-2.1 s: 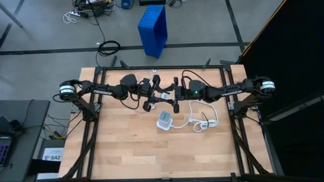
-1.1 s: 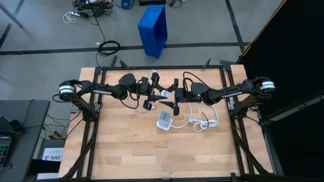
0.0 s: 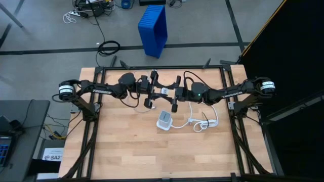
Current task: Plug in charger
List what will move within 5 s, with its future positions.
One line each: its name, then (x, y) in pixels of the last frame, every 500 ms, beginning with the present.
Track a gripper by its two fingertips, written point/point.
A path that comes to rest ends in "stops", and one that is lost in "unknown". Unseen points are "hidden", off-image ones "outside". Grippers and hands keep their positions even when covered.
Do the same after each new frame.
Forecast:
robot's left gripper: (169, 91)/(168, 96) (169, 91)/(168, 97) (168, 90)/(166, 95) (167, 91)/(166, 97) (167, 91)/(166, 95) (168, 92)/(167, 97) (165, 87)/(163, 96) (152, 93)/(152, 101) (153, 104)/(153, 111) (147, 108)/(147, 115) (148, 110)/(148, 116)
robot's right gripper: (159, 95)/(160, 89) (159, 96)/(160, 92) (160, 96)/(161, 92) (161, 98)/(162, 94) (161, 98)/(162, 92) (161, 97)/(162, 92) (163, 94)/(164, 90) (166, 91)/(167, 88) stops

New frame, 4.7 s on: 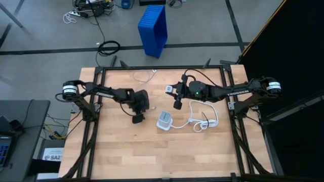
white charger cube: (169, 89) (169, 89) (169, 90) (168, 92) (170, 98) (174, 92) hidden hidden hidden hidden hidden
thin white charging cable: (142, 90) (142, 90) (142, 89) (142, 89) (142, 84) stops
robot's left gripper: (145, 114)/(144, 120) (155, 106)/(155, 112) (152, 107)/(152, 113) (149, 107)/(149, 107) (150, 97)/(150, 97) (158, 95)/(158, 95) (159, 89)/(159, 89) (159, 87)/(159, 87) (155, 93)/(155, 93) (154, 100)/(154, 100) (155, 101)/(155, 101)
robot's right gripper: (166, 91)/(167, 88) (166, 91)/(167, 88) (166, 92)/(167, 88) (165, 95)/(166, 91) (168, 100)/(168, 96) (174, 92)/(174, 89) (170, 90)/(170, 86) (166, 90)/(166, 86) (171, 97)/(171, 93) (182, 106)/(182, 103) (182, 106)/(182, 100)

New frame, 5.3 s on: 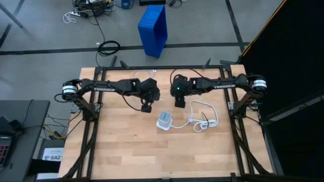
thin white charging cable: (144, 83) (145, 82) (145, 82) (145, 82) (145, 82) (145, 82) (145, 82) (145, 80) (147, 78) stops
robot's left gripper: (157, 99)/(157, 99) (161, 96)/(161, 96) (161, 96)/(161, 96) (160, 97)/(160, 97) (160, 97)/(160, 97) (160, 96)/(160, 96) (161, 95)/(160, 95) (154, 88)/(154, 94) (154, 93)/(154, 99) (161, 89)/(162, 94) (162, 87)/(163, 93)
robot's right gripper: (174, 96)/(175, 91) (165, 98)/(165, 92) (163, 97)/(163, 96) (162, 97)/(161, 96) (163, 99)/(163, 94) (163, 97)/(163, 96) (163, 95)/(163, 95) (158, 90)/(158, 90) (163, 83)/(163, 83) (162, 88)/(162, 88) (161, 91)/(161, 91)

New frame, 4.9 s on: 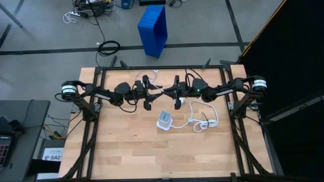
white charger cube: (181, 101) (181, 101) (181, 101) (181, 101) (181, 101) (181, 101) (180, 100) (176, 99) (167, 93) (171, 95) (171, 98)
robot's left gripper: (162, 87)/(163, 93) (162, 88)/(162, 91) (162, 90)/(162, 90) (160, 90)/(160, 90) (159, 92)/(159, 92) (159, 92)/(159, 92) (158, 93)/(158, 93) (159, 93)/(159, 93) (159, 90)/(159, 90) (160, 93)/(160, 93) (166, 96)/(166, 96)
robot's right gripper: (161, 91)/(161, 91) (161, 91)/(161, 91) (161, 91)/(161, 91) (166, 95)/(166, 92) (179, 101)/(180, 96) (180, 104)/(182, 96) (180, 102)/(181, 98) (174, 102)/(175, 99) (164, 95)/(164, 92) (169, 98)/(169, 94) (169, 100)/(169, 96)

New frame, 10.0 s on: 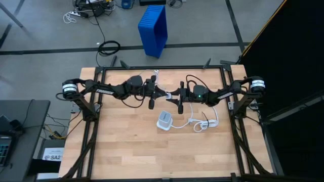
white charger cube: (169, 96) (168, 95) (169, 94) (177, 95) (182, 96) hidden (183, 98) stops
robot's left gripper: (167, 95)/(167, 95) (167, 92)/(167, 92) (167, 89)/(167, 89) (166, 91)/(166, 91) (166, 91)/(166, 91) (166, 92)/(166, 92) (166, 91)/(166, 91) (165, 93)/(165, 93) (168, 94)/(168, 94) stops
robot's right gripper: (166, 98)/(166, 95) (166, 96)/(166, 93) (167, 96)/(168, 93) (176, 96)/(177, 94) (183, 102)/(184, 99) (178, 101)/(180, 95) (173, 97)/(175, 92) (167, 94)/(168, 88) (168, 100)/(169, 95) (169, 97)/(169, 93) (168, 97)/(168, 95)

